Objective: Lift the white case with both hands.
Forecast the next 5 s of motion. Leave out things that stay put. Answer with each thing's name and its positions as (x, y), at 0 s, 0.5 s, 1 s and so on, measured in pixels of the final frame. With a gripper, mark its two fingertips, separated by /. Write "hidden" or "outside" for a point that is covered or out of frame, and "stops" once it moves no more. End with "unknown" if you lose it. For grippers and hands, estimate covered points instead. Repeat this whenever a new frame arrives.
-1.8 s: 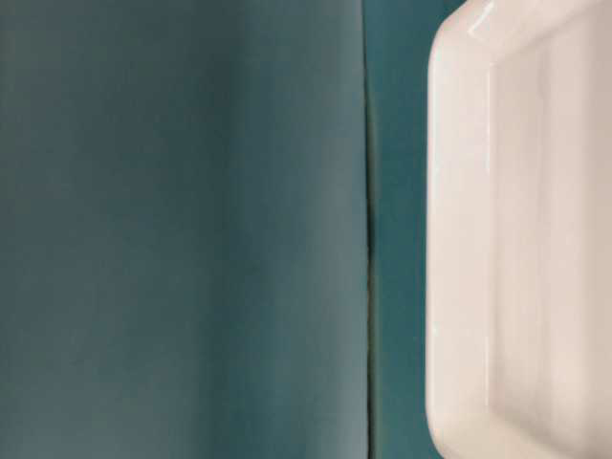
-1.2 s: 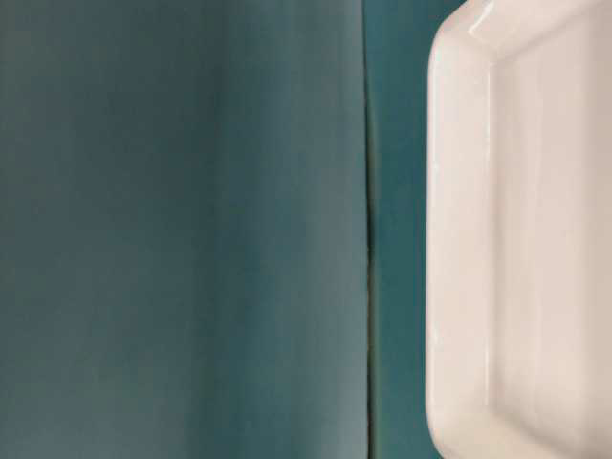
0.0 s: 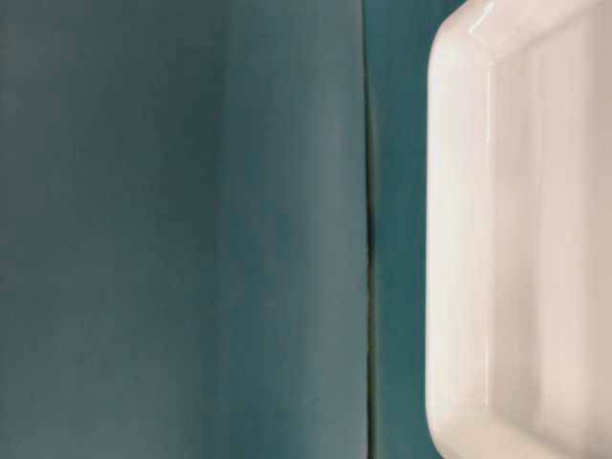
white case: (537, 234) (537, 234) (537, 234) (537, 234) (537, 234) (537, 234) (533, 234) (515, 232) (476, 226) (322, 215) (154, 229)
right gripper: outside outside outside outside (455, 32)/(469, 0) (477, 21)/(485, 0) (503, 9)/(506, 0) outside outside outside outside

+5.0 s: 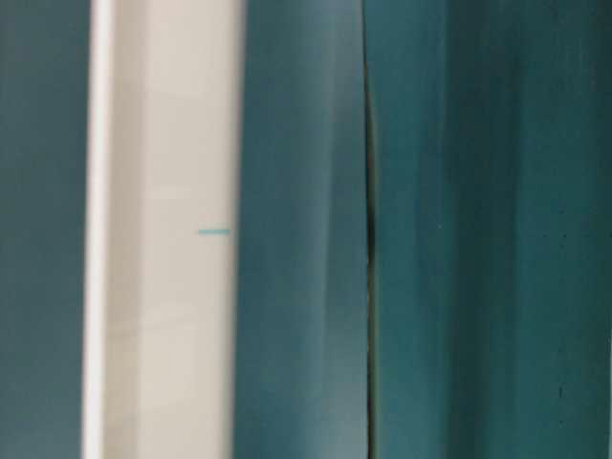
white case: (161, 229) (54, 226) hidden hidden hidden (72, 229) (230, 240) (358, 237) (485, 234) (510, 238) (529, 240)
right gripper: outside outside outside outside outside outside outside outside (419, 4)/(423, 0) (459, 12)/(463, 3) (487, 16)/(491, 4)

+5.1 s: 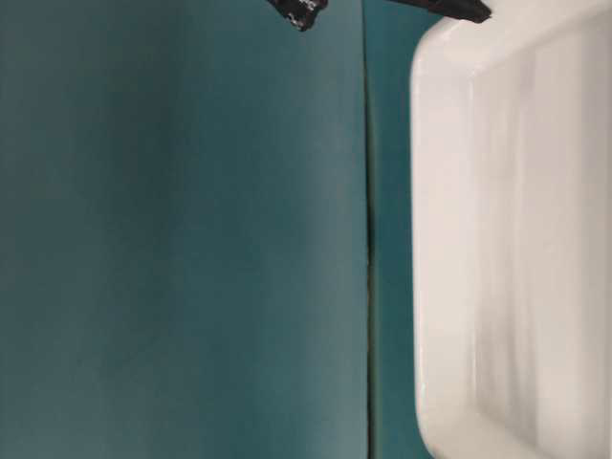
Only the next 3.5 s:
left gripper: outside outside outside (452, 448)/(445, 457) (290, 449)/(290, 457) outside outside outside
right gripper: (489, 15)/(492, 4) (492, 12)/(496, 2) (492, 16)/(493, 0) (448, 9)/(448, 0) (305, 6)/(308, 0) outside outside outside

